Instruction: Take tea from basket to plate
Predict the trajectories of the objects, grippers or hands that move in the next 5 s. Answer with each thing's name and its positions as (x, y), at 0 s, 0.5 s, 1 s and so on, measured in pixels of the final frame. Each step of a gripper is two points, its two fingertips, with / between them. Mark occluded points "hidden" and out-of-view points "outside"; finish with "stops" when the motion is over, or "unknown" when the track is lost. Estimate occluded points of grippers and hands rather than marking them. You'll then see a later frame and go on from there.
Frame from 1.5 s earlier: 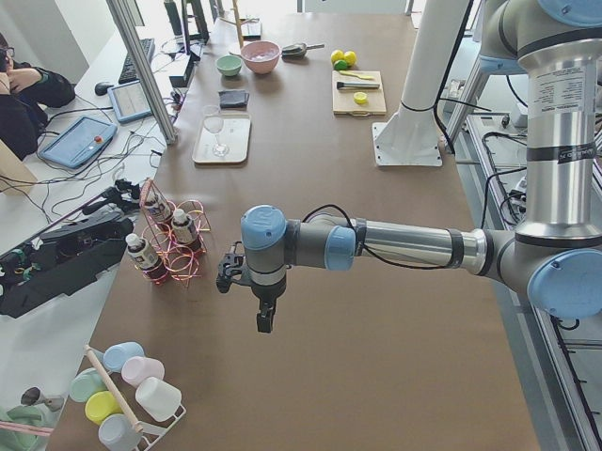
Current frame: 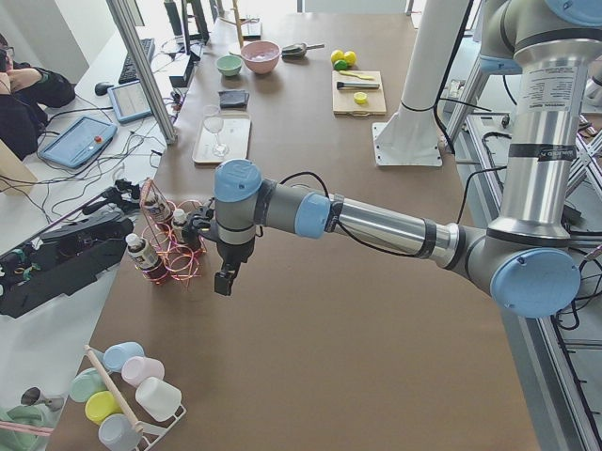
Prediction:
copper wire basket: (175, 239) (175, 239) (175, 239) (175, 239) (175, 239) (175, 239) (175, 239) (175, 239) (175, 237) (174, 228) (174, 220)
tea bottle: (160, 212) (160, 212) (160, 212) (160, 212) (160, 212) (160, 212) (160, 212) (160, 212) (159, 211) (157, 201) (155, 191)
tea bottle: (147, 258) (147, 258) (147, 258) (147, 258) (147, 258) (147, 258) (147, 258) (147, 258) (146, 257) (145, 249) (144, 240)
tea bottle: (187, 234) (187, 234) (187, 234) (187, 234) (187, 234) (187, 234) (187, 234) (187, 234) (187, 232) (185, 224) (182, 215)
right gripper: (222, 295)/(230, 284) (199, 269)/(221, 258) (176, 243)/(211, 233) (152, 223)/(194, 215) (126, 209)/(172, 202) (120, 200)/(164, 196) (121, 195)/(163, 192) (125, 192)/(161, 191) (132, 193)/(155, 192) (132, 180)/(152, 180) (133, 168)/(148, 167)

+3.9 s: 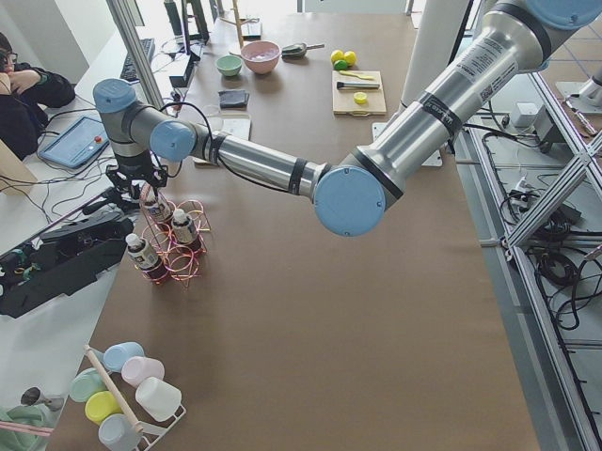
copper wire basket: (175, 239) (174, 230) (174, 222) (174, 213) (206, 210) (239, 208) (266, 178) (293, 145) (302, 136) (310, 128) (311, 128)
tea bottle: (160, 212) (158, 203) (155, 193) (155, 184) (188, 186) (218, 185) (248, 155) (278, 121) (288, 113) (298, 105) (300, 105)
tea bottle: (147, 258) (145, 250) (144, 242) (144, 234) (182, 233) (218, 231) (247, 196) (276, 157) (286, 146) (295, 137) (298, 137)
tea bottle: (187, 234) (185, 225) (183, 217) (182, 208) (216, 204) (249, 203) (276, 173) (302, 138) (311, 130) (319, 122) (321, 122)
right gripper: (132, 195)/(156, 195) (132, 183)/(152, 182) (133, 170)/(149, 170) (135, 158)/(146, 158) (168, 151)/(179, 151) (211, 149)/(222, 149) (247, 120)/(257, 120) (282, 87)/(291, 87) (294, 79)/(302, 79) (304, 72)/(312, 72) (306, 73)/(313, 73)

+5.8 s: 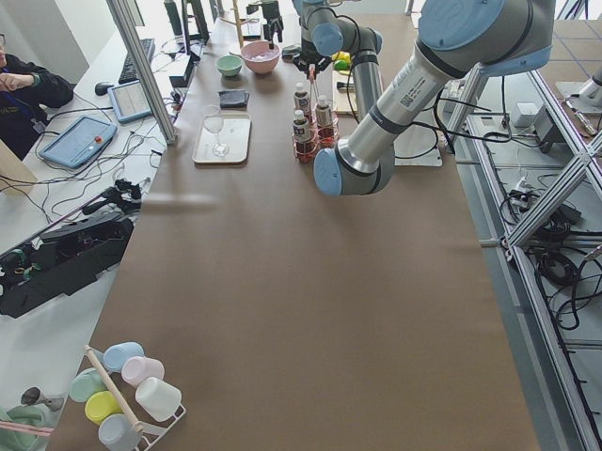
copper wire basket: (314, 128) (314, 128) (313, 128) (313, 129) (313, 129) (313, 129) (313, 129) (313, 128) (313, 127) (312, 127) (297, 128)
tea bottle: (303, 104) (302, 105) (301, 105) (301, 105) (301, 105) (302, 104) (301, 103) (284, 95) (264, 86) (245, 80) (237, 93)
tea bottle: (303, 137) (303, 137) (302, 137) (302, 137) (302, 137) (302, 137) (302, 137) (302, 137) (302, 137) (300, 138) (284, 142)
tea bottle: (325, 121) (324, 121) (324, 121) (324, 121) (324, 121) (323, 121) (323, 121) (323, 121) (323, 121) (321, 121) (307, 123)
right gripper: (309, 75)/(316, 75) (307, 75)/(315, 75) (306, 75)/(314, 75) (306, 75)/(313, 75) (306, 75)/(313, 75) (306, 75)/(313, 75) (306, 75)/(313, 75) (305, 75)/(313, 75) (305, 75)/(313, 75) (303, 75)/(311, 75) (287, 75)/(295, 75)
left gripper: (271, 47)/(280, 41) (276, 61)/(286, 55) (281, 74)/(292, 68) (287, 85)/(298, 79) (294, 90)/(302, 83) (297, 90)/(302, 85) (296, 87)/(301, 82) (278, 77)/(284, 72) (256, 65)/(262, 60) (235, 56)/(243, 52) (229, 72)/(236, 67)

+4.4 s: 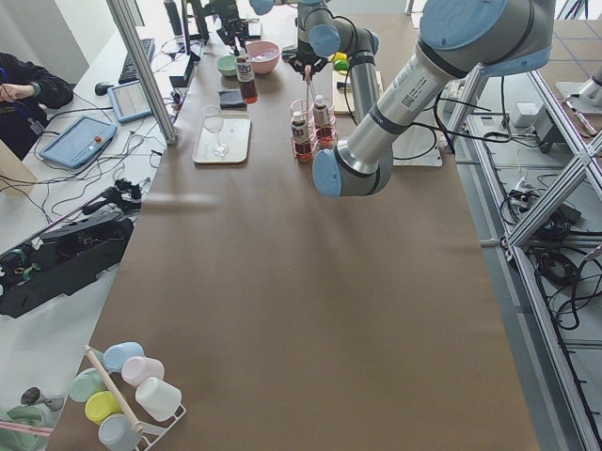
copper wire basket: (313, 127) (299, 128) (285, 129) (267, 141) (247, 164) (227, 191) (208, 217) (192, 233) (181, 240) (171, 238) (168, 239)
tea bottle: (245, 78) (238, 91) (231, 104) (227, 110) stops
tea bottle: (302, 137) (286, 141) (270, 145) (251, 160) (229, 186) (207, 215) (185, 245) (167, 261) (153, 265) (141, 260) (137, 260)
tea bottle: (323, 121) (309, 123) (295, 125) (277, 137) (257, 161) (238, 187) (219, 213) (203, 228) (191, 235) (181, 235) (177, 236)
right gripper: (305, 75)/(312, 75) (289, 75)/(297, 75) (274, 75)/(282, 75) (257, 86)/(266, 86) (231, 112)/(241, 112) (198, 143)/(209, 143) (165, 174)/(176, 174) (143, 192)/(155, 192) (132, 199)/(144, 199) (129, 202)/(141, 202) (129, 205)/(141, 205)
left gripper: (236, 54)/(244, 50) (230, 70)/(237, 65) (224, 86)/(230, 81) (219, 92)/(227, 86) (225, 82)/(234, 76) (243, 63)/(249, 57) (260, 44)/(263, 39) outside outside outside outside

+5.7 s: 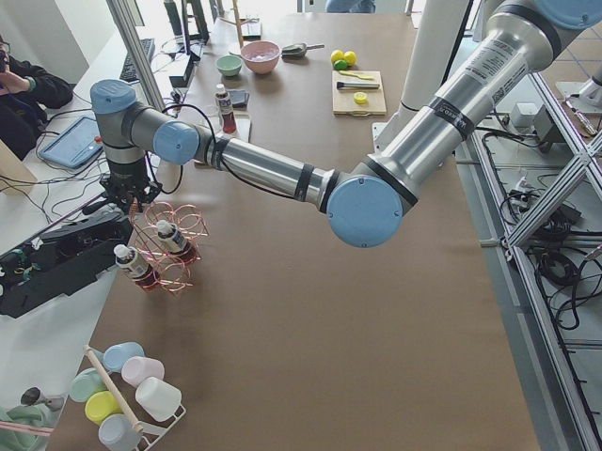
right gripper: (128, 210)/(140, 210) (130, 208)/(142, 208) (131, 206)/(144, 206) (132, 204)/(146, 204) (132, 202)/(151, 201) (131, 200)/(156, 200) (129, 201)/(162, 202) (127, 201)/(168, 204) (131, 200)/(178, 198) (145, 218)/(189, 210) (171, 269)/(195, 256)

